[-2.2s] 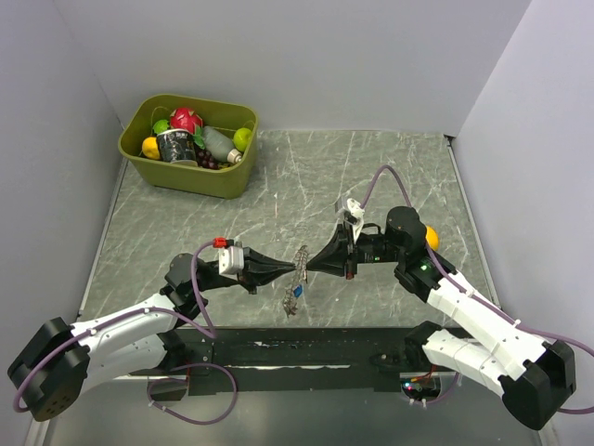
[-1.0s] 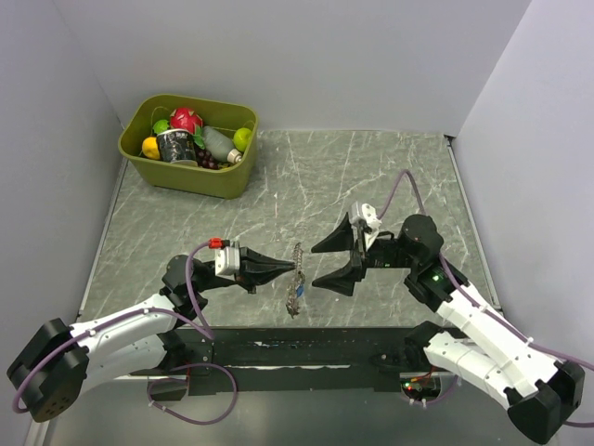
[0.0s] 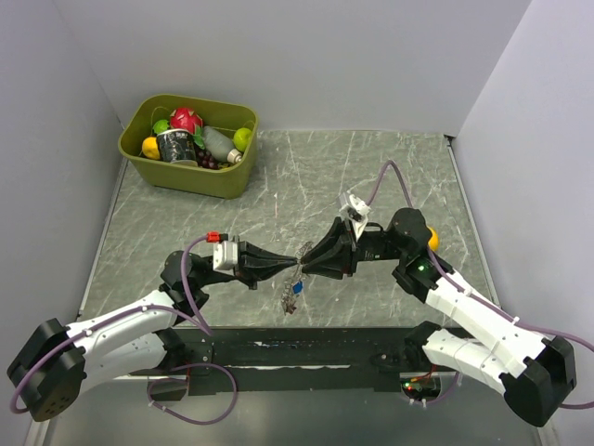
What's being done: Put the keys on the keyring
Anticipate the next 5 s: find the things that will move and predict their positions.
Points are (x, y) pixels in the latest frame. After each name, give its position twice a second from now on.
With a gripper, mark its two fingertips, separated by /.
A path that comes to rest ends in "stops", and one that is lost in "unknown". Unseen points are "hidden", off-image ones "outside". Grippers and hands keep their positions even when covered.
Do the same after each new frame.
robot's left gripper: (297, 260)/(297, 260) (297, 259)/(297, 259) (296, 253)/(297, 259) (294, 230)/(299, 255) (298, 254)/(299, 271) (301, 260)/(300, 271) (303, 266)/(303, 268) (303, 263)/(303, 263) (300, 260)/(300, 260) (294, 253)/(294, 253) (296, 254)/(296, 254)
robot's right gripper: (301, 269)/(300, 260) (300, 258)/(300, 258) (301, 254)/(301, 254) (303, 257)/(303, 257) (305, 261)/(305, 261) (304, 264)/(304, 264) (304, 265)/(304, 265) (304, 267)/(305, 255) (310, 260)/(318, 235) (311, 267)/(313, 244) (308, 271)/(308, 250)

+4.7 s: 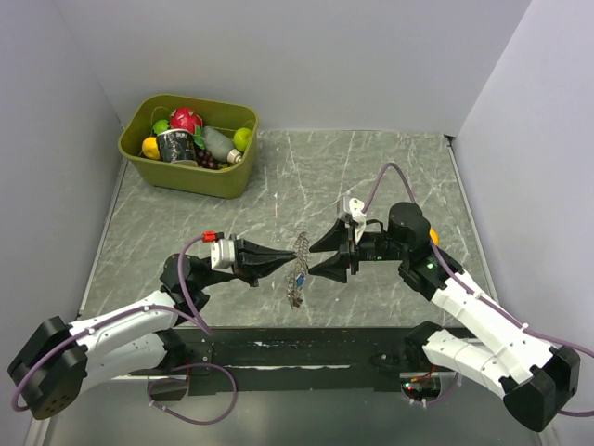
robot's right gripper: (308, 270)/(309, 249) (306, 269)/(305, 254) (304, 260)/(304, 260) (304, 259)/(304, 259) (304, 259)/(304, 259) (309, 265)/(313, 244) (307, 263)/(309, 243) (306, 266)/(306, 252) (304, 261)/(304, 261) stops

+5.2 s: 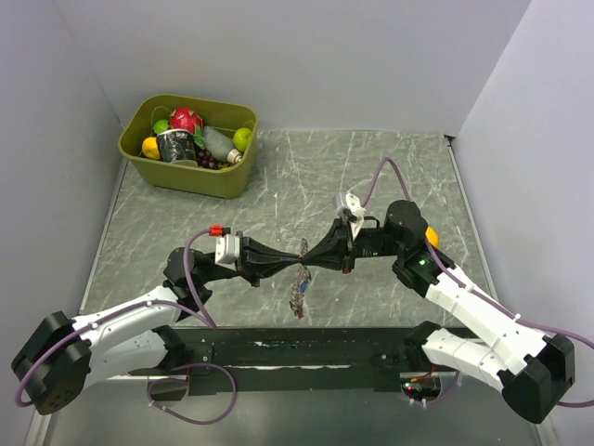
robot's left gripper: (300, 259)/(300, 259) (294, 232)/(299, 260) (296, 256)/(296, 275) (303, 263)/(302, 274) (303, 272)/(303, 274) (303, 269)/(303, 269) (303, 263)/(303, 263) (304, 259)/(304, 259) (304, 258)/(304, 258) (305, 261)/(305, 261) (305, 263)/(305, 263)
robot's right gripper: (300, 260)/(300, 260) (303, 261)/(303, 261) (304, 270)/(304, 270) (303, 272)/(303, 272) (303, 271)/(303, 271) (303, 270)/(304, 261) (309, 261)/(316, 242) (311, 260)/(314, 249) (309, 261)/(310, 252) (310, 266)/(312, 255) (310, 263)/(310, 263)

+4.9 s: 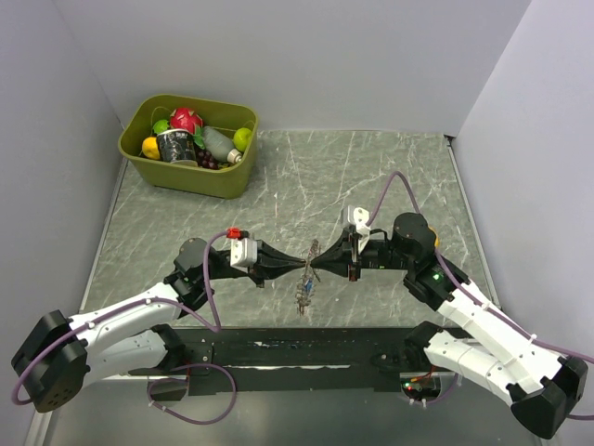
robot's right gripper: (310, 263)/(310, 263) (310, 263)/(310, 263) (308, 263)/(308, 263) (308, 263)/(309, 261) (310, 269)/(316, 239) (313, 269)/(322, 233) (313, 265)/(318, 243) (307, 265)/(307, 258) (305, 262)/(305, 259) (305, 270)/(305, 252) (304, 258)/(304, 258)

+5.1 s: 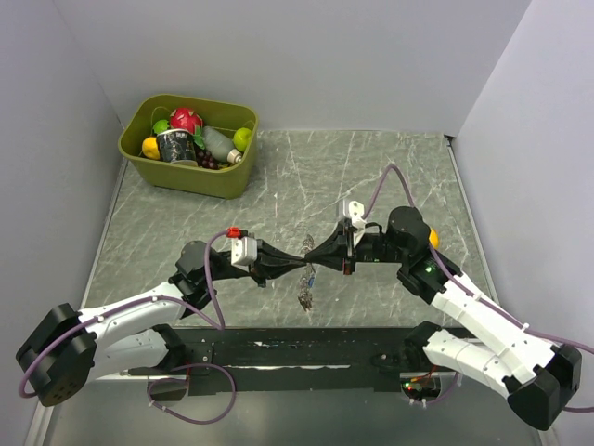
metal keyring disc with blue and red key tags: (307, 271) (306, 274) (306, 271) (305, 270) (303, 272) (307, 269) (321, 269) (341, 272) (340, 274) (334, 276) (334, 275)
robot's left gripper: (306, 262)/(306, 262) (306, 257)/(306, 261) (306, 260)/(306, 260) (305, 257)/(305, 257) (303, 257)/(303, 257) (304, 255)/(304, 255) (322, 252)/(322, 252) (342, 260)/(342, 260) (341, 264)/(341, 264) (328, 269)/(328, 269) (320, 270)/(320, 270)
robot's right gripper: (304, 257)/(304, 257) (304, 256)/(304, 256) (305, 258)/(305, 258) (307, 265)/(312, 238) (310, 265)/(320, 230) (311, 264)/(322, 230) (316, 261)/(330, 228) stops

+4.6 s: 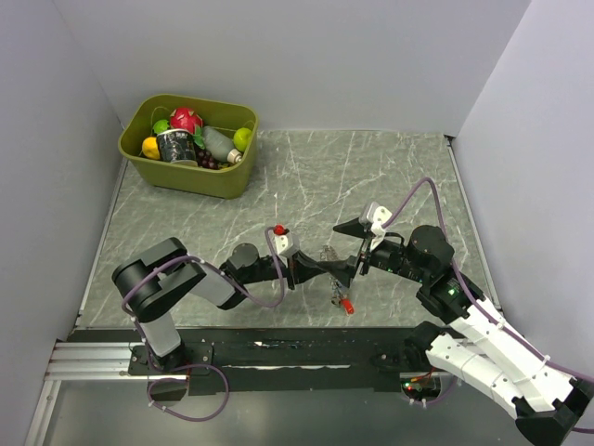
robot's left gripper: (327, 269)/(327, 269) (320, 269)/(320, 270) (313, 252)/(322, 274) (306, 248)/(316, 274) (297, 231)/(308, 261) (284, 223)/(301, 250) (269, 218)/(292, 236) (251, 217)/(279, 227) (236, 219)/(266, 220) (220, 219)/(249, 213) (201, 217)/(227, 205)
robot's right gripper: (318, 261)/(333, 228) (317, 262)/(331, 229) (316, 265)/(330, 232) (313, 267)/(326, 235) (310, 267)/(322, 235) (308, 265)/(320, 234) (306, 249)/(326, 226) (331, 230)/(357, 221) (346, 227)/(374, 223) (367, 224)/(395, 228) (370, 225)/(398, 230)

